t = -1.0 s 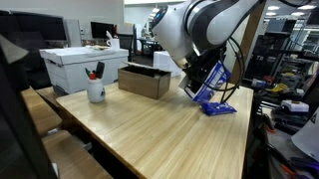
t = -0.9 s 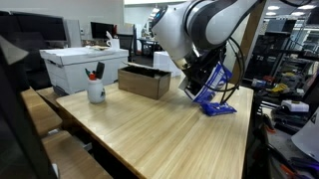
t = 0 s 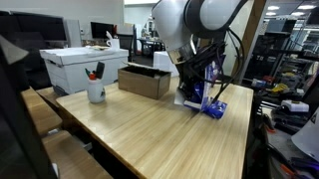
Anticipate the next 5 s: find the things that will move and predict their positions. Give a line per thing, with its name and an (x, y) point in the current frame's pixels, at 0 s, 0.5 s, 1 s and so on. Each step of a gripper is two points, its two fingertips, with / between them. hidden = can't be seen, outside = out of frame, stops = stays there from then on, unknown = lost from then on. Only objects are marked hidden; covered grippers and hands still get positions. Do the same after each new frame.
blue Oreo box: (201, 89) (191, 86) (176, 89) (174, 88) stops
blue snack packet: (197, 92) (193, 75) (184, 58) (185, 49) (189, 62) (194, 81) (198, 97) stops
gripper: (202, 96)/(199, 98) (194, 80)/(191, 81) (188, 59)/(186, 60) (187, 52)/(185, 52) (197, 41)/(195, 42) (209, 35)/(201, 37) (212, 36)/(204, 38) (214, 35)/(201, 37) (215, 36)/(200, 39) (210, 40)/(200, 42) (196, 45)/(193, 45)

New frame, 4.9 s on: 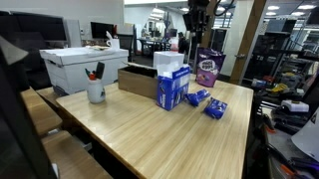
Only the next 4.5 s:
gripper: (199, 43)/(194, 44) (191, 48)/(190, 48) (192, 50)/(191, 50) (198, 50)/(197, 50) (205, 44)/(205, 46) (213, 42)/(216, 45) (216, 44)/(220, 48) (216, 48)/(219, 52) stops

